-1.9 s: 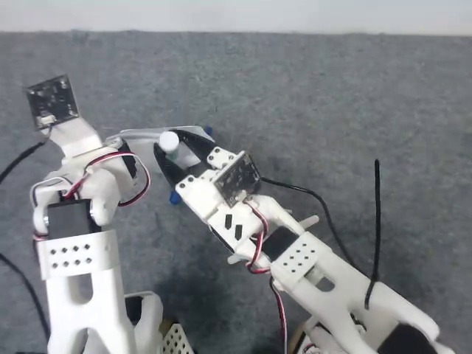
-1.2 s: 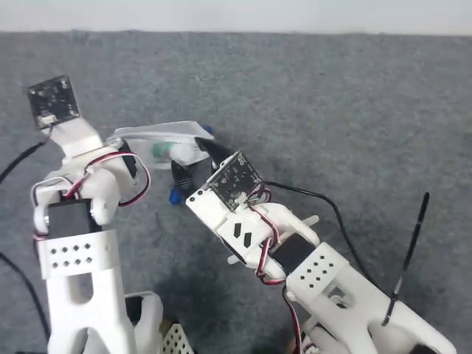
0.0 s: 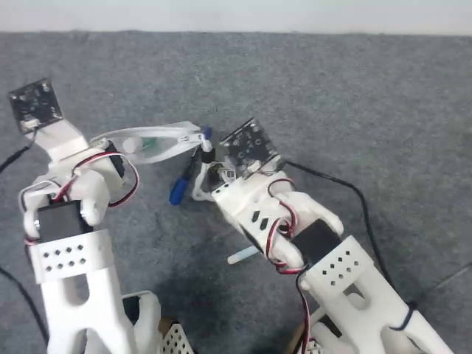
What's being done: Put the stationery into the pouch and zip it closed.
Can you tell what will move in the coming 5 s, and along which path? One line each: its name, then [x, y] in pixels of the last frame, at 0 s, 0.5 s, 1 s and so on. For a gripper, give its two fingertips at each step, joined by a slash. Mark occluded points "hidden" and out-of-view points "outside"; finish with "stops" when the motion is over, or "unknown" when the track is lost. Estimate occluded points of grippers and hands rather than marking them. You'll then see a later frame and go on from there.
translucent mesh zipper pouch: [146, 144] [133, 145] [129, 146] [125, 146] stops
green glue stick with white cap: [140, 144] [128, 147] [124, 147] [120, 148] stops
small lilac rectangular box: [231, 175] [231, 175] [231, 175] [231, 175] [231, 175] [232, 180] [234, 184] [234, 191] [229, 205] [228, 211] [225, 214]
beige pen: [246, 204] [246, 204] [246, 204] [246, 204] [246, 204] [246, 208] [247, 213] [248, 216] stops
left gripper: [97, 151]/[103, 149] [83, 155]/[88, 152] [80, 156]/[85, 153] [76, 157]/[82, 154] [73, 159]/[78, 156] stops
right gripper: [210, 169]/[237, 149] [220, 171]/[247, 154] [220, 171]/[247, 157] [220, 172]/[246, 160] [220, 172]/[246, 162] [222, 173]/[244, 166] [225, 174]/[242, 169] [226, 178]/[239, 174] [218, 189]/[232, 185] [216, 194]/[230, 190] [211, 197]/[225, 192]

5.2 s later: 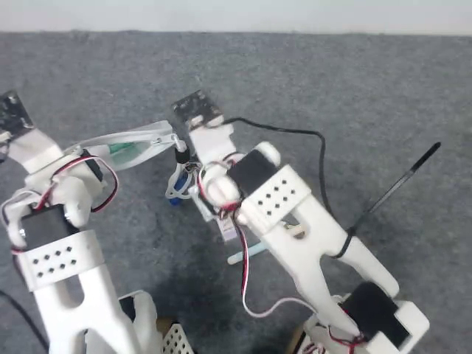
translucent mesh zipper pouch: [122, 147] [130, 145] [139, 144] [141, 143] [142, 143] [142, 143] [142, 143] [142, 144] [142, 145] stops
green glue stick with white cap: [117, 150] [121, 148] [126, 147] [127, 147] [127, 147] [127, 147] [127, 147] [126, 147] [125, 146] [122, 146] hidden
small lilac rectangular box: [223, 215] [205, 208] [188, 201] [183, 198] [178, 185] [173, 167] [171, 141] [172, 127] [172, 134] [175, 150] [180, 156]
left gripper: [73, 159]/[78, 156] [83, 157]/[88, 154] [92, 154]/[98, 152] [94, 153]/[100, 151] [94, 153]/[100, 151] [94, 153]/[100, 151] [94, 153]/[100, 151] [95, 153]/[100, 151] [96, 153]/[101, 151] [97, 153]/[103, 151] [100, 155]/[105, 153]
right gripper: [209, 199]/[223, 194] [189, 191]/[205, 183] [169, 184]/[187, 173] [164, 177]/[182, 166] [162, 162]/[178, 152] [162, 140]/[176, 131] [159, 118]/[172, 108] [157, 108]/[170, 98] [153, 119]/[166, 108] [153, 136]/[164, 126] [160, 146]/[172, 135]

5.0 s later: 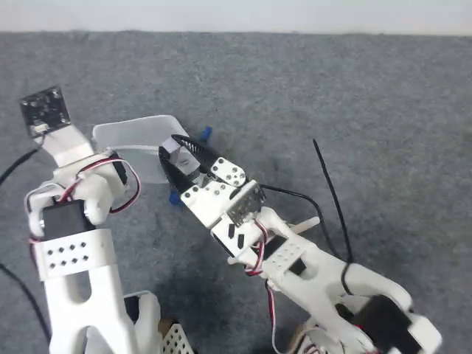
translucent mesh zipper pouch: [143, 148] [143, 147] [144, 146] [143, 146] [143, 144] [134, 146] [110, 151] stops
small lilac rectangular box: [180, 156] [177, 158] [175, 161] [172, 162] hidden hidden hidden hidden hidden hidden hidden
left gripper: [100, 155]/[105, 153] [99, 155]/[104, 153] [98, 155]/[104, 153] [98, 155]/[103, 153] [98, 155]/[103, 153] [87, 158]/[92, 155] [61, 164]/[66, 161] stops
right gripper: [160, 146]/[172, 135] [161, 153]/[173, 142] [161, 161]/[174, 148] [156, 160]/[167, 148] [160, 162]/[176, 141] [166, 160]/[180, 143] [190, 152]/[207, 139] [184, 145]/[211, 133] [184, 149]/[211, 141] [187, 150]/[213, 146] [190, 151]/[212, 148]

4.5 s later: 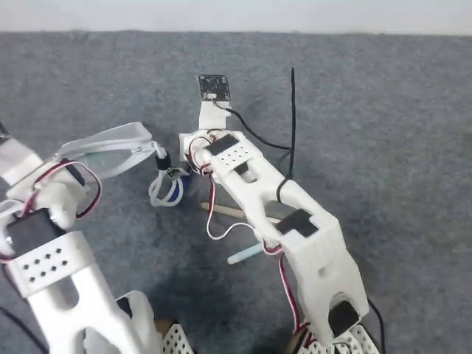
translucent mesh zipper pouch: [106, 152] [106, 152] [106, 152] [106, 152] [106, 152] [106, 152] [106, 152] [109, 150] [119, 145] [138, 141] [142, 141]
green glue stick with white cap: [91, 160] [91, 160] [91, 160] [91, 160] [91, 160] [91, 160] [91, 160] [94, 158] [103, 152] [120, 149] [123, 148]
black marker with blue caps: [191, 166] [191, 166] [192, 166] [201, 173] [215, 180] [222, 183] [222, 186] [223, 186] [223, 189] [220, 203] [214, 202]
left gripper: [58, 165]/[63, 161] [58, 165]/[63, 161] [58, 165]/[63, 161] [58, 165]/[63, 161] [58, 165]/[63, 161] [58, 165]/[63, 161] [58, 165]/[63, 161] [61, 164]/[67, 160] [73, 159]/[78, 156] [94, 154]/[99, 151] [98, 153]/[103, 150]
right gripper: [187, 150]/[213, 146] [190, 151]/[212, 148] [195, 151]/[211, 150] [200, 159]/[211, 158] [210, 167]/[220, 165] [215, 174]/[226, 172] [216, 178]/[226, 176] [215, 176]/[225, 173] [213, 174]/[223, 170] [208, 184]/[218, 179] [200, 182]/[211, 175]

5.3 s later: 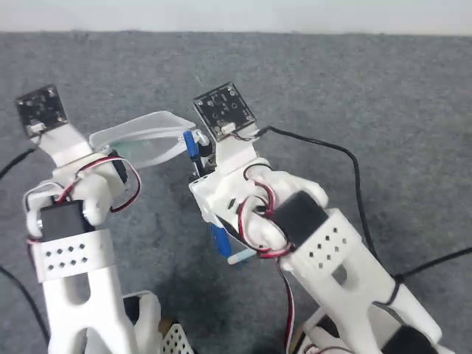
black marker with blue caps: [207, 194] [200, 188] [191, 184] [181, 172] [175, 159] [177, 139] [173, 122] [171, 114] [166, 139] [154, 148] [148, 146]
right gripper: [193, 177]/[205, 168] [185, 175]/[198, 165] [178, 171]/[191, 162] [169, 159]/[181, 150] [164, 147]/[176, 138] [168, 129]/[180, 121] [164, 110]/[176, 102] [163, 102]/[177, 96] [157, 133]/[168, 126] [155, 153]/[170, 138] [160, 158]/[180, 137]

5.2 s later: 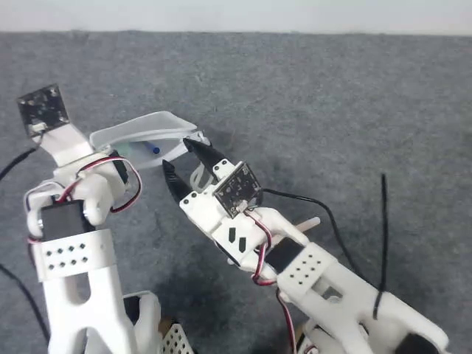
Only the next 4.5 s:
light blue and pink pen: [274, 240] [274, 240] [274, 240] [274, 240] [274, 240] [274, 240] [274, 240] [279, 243] [291, 257] [288, 256]
left gripper: [100, 153]/[105, 150] [89, 156]/[94, 153] stops
right gripper: [163, 160]/[184, 139] [191, 167]/[213, 148] [241, 185]/[268, 170] [272, 208]/[301, 192] [283, 219]/[314, 208] [289, 223]/[319, 215] [291, 223]/[320, 219] [293, 223]/[317, 223] [298, 223]/[309, 224] [294, 216]/[305, 218]

